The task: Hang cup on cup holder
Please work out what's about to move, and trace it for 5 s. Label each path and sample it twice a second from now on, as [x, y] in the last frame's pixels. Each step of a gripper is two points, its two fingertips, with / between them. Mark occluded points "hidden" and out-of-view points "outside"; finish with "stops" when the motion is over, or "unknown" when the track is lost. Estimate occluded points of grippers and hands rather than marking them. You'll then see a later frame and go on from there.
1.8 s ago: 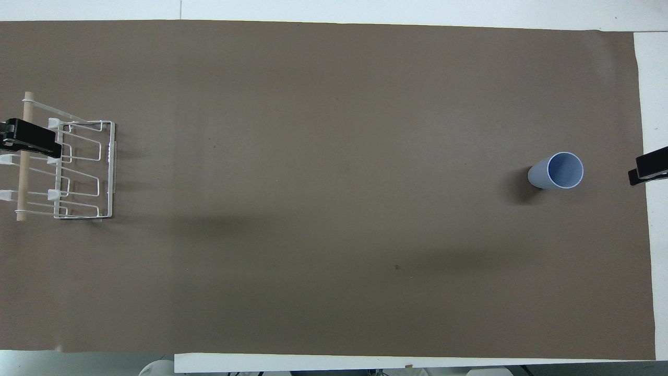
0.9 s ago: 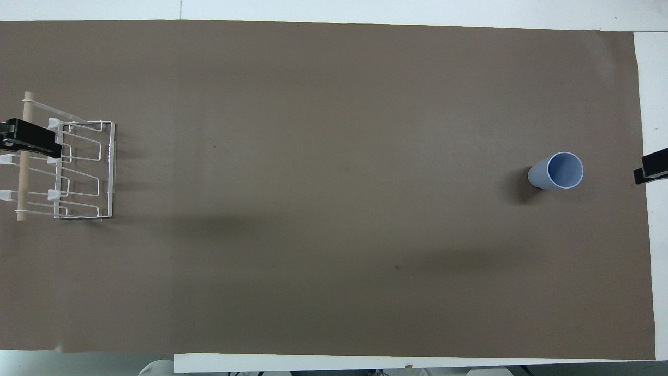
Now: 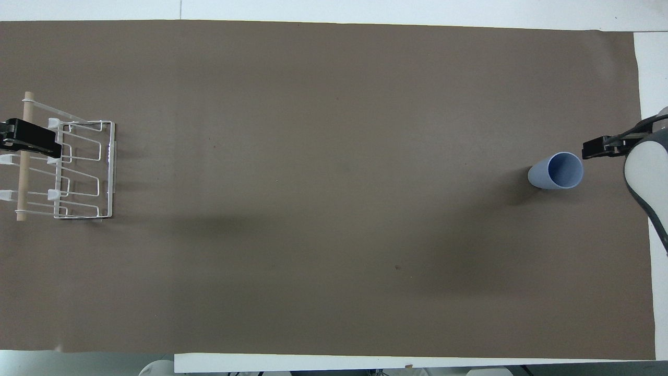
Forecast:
light blue cup: [556, 171] [556, 171] [556, 171] [557, 174] [500, 172] [410, 168] [337, 181] [307, 196] [308, 197] [295, 204] [292, 206]
robot's left gripper: [54, 151]/outside [54, 151]/outside [54, 151]/outside [54, 151]/outside [59, 149]/[2, 156] [100, 134]/[56, 172] [162, 124]/[143, 179] [235, 139]/[229, 198] [260, 179]/[254, 237] [268, 175]/[264, 232] [271, 177]/[268, 231]
robot's right gripper: [625, 152]/[584, 153] [598, 166]/[562, 167] [579, 171]/[562, 172] [574, 174]/[572, 174] [516, 174]/[515, 174] [428, 165]/[427, 165] [352, 190]/[351, 190] [327, 202]/[326, 202] [329, 202]/[328, 202] [315, 209]/[314, 208] [313, 210]/[312, 210]

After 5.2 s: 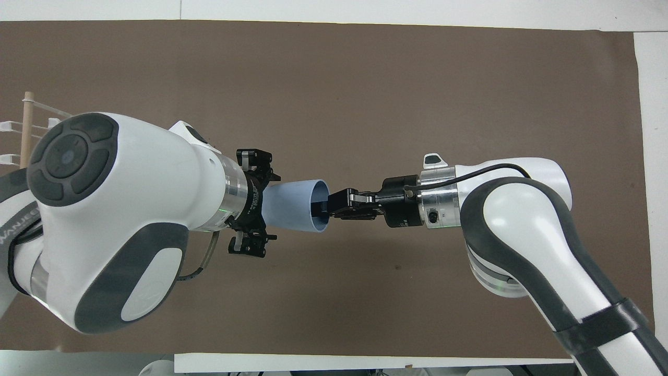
light blue cup: [292, 206] [293, 207] [289, 208] [266, 212] [204, 212] hidden hidden [19, 81] [28, 97] [34, 111] hidden
robot's left gripper: [273, 179]/[269, 233] [277, 186]/[275, 225] [278, 185]/[275, 225] [261, 188]/[257, 227] [185, 187]/[174, 225] [123, 176]/[104, 209] [30, 101]/[12, 134] [4, 57]/outside [19, 82]/[7, 114] [22, 95]/[12, 128] [20, 93]/[10, 131]
robot's right gripper: [313, 210]/[312, 210] [313, 211]/[312, 211] [316, 211]/[311, 209] [359, 199]/[337, 194] [491, 169]/[459, 171] [634, 159]/[582, 170] outside/[639, 188] outside/[623, 183] outside/[633, 183] stops

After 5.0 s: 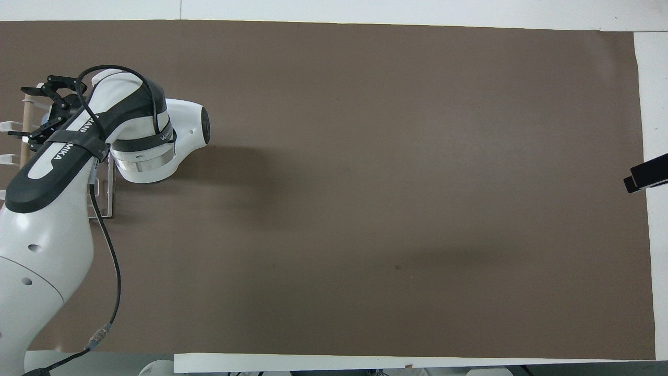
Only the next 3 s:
robot's left gripper: [20, 93]/[10, 131] [26, 85]/[17, 130] outside outside [29, 125]/outside [43, 149]/outside [78, 154]/[23, 156]

